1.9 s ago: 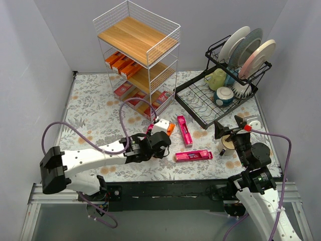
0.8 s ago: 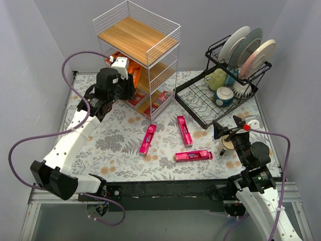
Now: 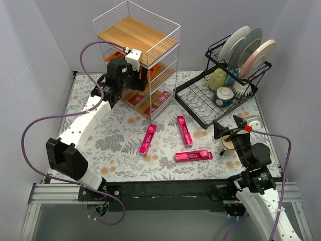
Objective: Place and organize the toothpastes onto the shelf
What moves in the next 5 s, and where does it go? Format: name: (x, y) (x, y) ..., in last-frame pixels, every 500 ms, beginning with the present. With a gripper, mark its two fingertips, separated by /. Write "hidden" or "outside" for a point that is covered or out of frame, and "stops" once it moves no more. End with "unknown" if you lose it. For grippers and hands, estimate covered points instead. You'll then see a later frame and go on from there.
robot's left gripper: (137, 76)/(147, 80) (130, 81)/(144, 85) (135, 83)/(144, 85) (136, 83)/(142, 85) (137, 80)/(141, 82) (137, 80)/(144, 83) (123, 82)/(138, 86) (129, 128)/(144, 129) (138, 145)/(153, 147) (142, 148)/(149, 149) (140, 150)/(145, 150)

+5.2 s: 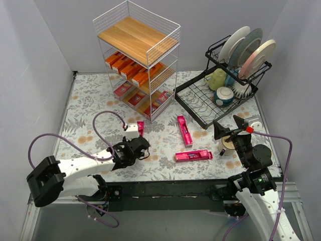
pink toothpaste box: (139, 137) (111, 93) (117, 32) (117, 26) (115, 30) (114, 30) (117, 27) (119, 25) stops
robot's left gripper: (136, 148)/(141, 147) (111, 107)/(116, 106) (108, 32)/(114, 33) (111, 34)/(118, 36) (106, 39)/(118, 41) (100, 35)/(108, 36) (104, 31)/(111, 32) (106, 30)/(114, 32) (96, 22)/(115, 26) (102, 70)/(119, 71) (138, 122)/(151, 124)
robot's right gripper: (214, 120)/(233, 115) (215, 120)/(234, 115) (215, 120)/(235, 116) (214, 120)/(233, 116) (214, 120)/(232, 116) (214, 120)/(232, 116) (214, 120)/(233, 116) (214, 120)/(232, 116) (214, 120)/(232, 116) (213, 121)/(231, 116) (206, 124)/(222, 122)

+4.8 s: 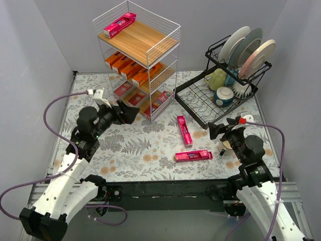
pink toothpaste box: (185, 131) (184, 131) (183, 131) (183, 131) (183, 131) (183, 131) (182, 130) (190, 103) (189, 58) (145, 20) (132, 26)
robot's left gripper: (126, 107)/(139, 108) (150, 131)/(164, 134) (149, 130)/(164, 130) (153, 130)/(168, 134) (170, 135)/(182, 142) (173, 136)/(180, 142) (174, 138)/(178, 141) (180, 119)/(184, 121) (179, 74)/(185, 77) (136, 38)/(143, 40) (120, 41)/(125, 42)
robot's right gripper: (209, 122)/(227, 118) (194, 131)/(208, 128) (176, 141)/(187, 139) (175, 132)/(187, 128) (201, 123)/(218, 122) (203, 125)/(221, 124) (203, 125)/(221, 124) (206, 125)/(224, 123) (208, 124)/(226, 123) (207, 125)/(225, 124) (205, 127)/(223, 124)

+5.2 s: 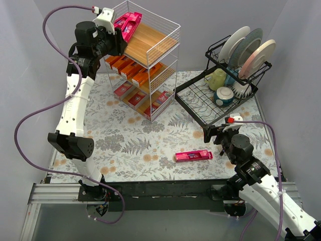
pink toothpaste box: (194, 156) (194, 156) (194, 156) (194, 156) (194, 156) (194, 156) (194, 156) (194, 156) (194, 156) (193, 155) (192, 144)
robot's left gripper: (121, 41)/(127, 43) (125, 39)/(130, 41) (124, 35)/(129, 37) (117, 31)/(132, 38) (110, 54)/(127, 60) (118, 101)/(133, 105) (146, 134)/(158, 142) (171, 146)/(178, 160) (177, 151)/(181, 166) (182, 154)/(184, 162) (179, 150)/(181, 155)
robot's right gripper: (204, 127)/(222, 124) (204, 127)/(222, 124) (204, 127)/(222, 124) (203, 128)/(220, 125) (201, 129)/(218, 125) (193, 136)/(208, 130) (188, 142)/(203, 135) (195, 136)/(211, 130) (199, 135)/(215, 130) stops

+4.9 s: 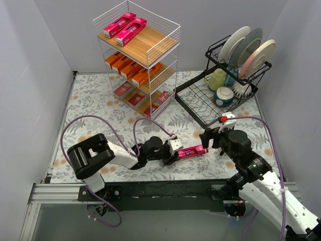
pink toothpaste box: (190, 152) (199, 110) (186, 54) (158, 22) (143, 27) (146, 39) stops
robot's left gripper: (179, 154)/(180, 159) (185, 120)/(188, 125) (175, 61)/(181, 65) (144, 38)/(150, 40) (131, 41)/(137, 43) (139, 48)/(145, 50) (140, 45)/(146, 48) (139, 42)/(149, 47) (107, 41)/(130, 46) (64, 99)/(85, 94) (68, 117)/(87, 111)
robot's right gripper: (200, 134)/(216, 129) (205, 129)/(222, 124) (205, 128)/(223, 122) (205, 128)/(222, 122) (204, 128)/(221, 122) (203, 129)/(221, 123) (203, 129)/(221, 123) (204, 129)/(221, 123) (208, 126)/(226, 121) (226, 116)/(248, 116) (232, 115)/(255, 117)

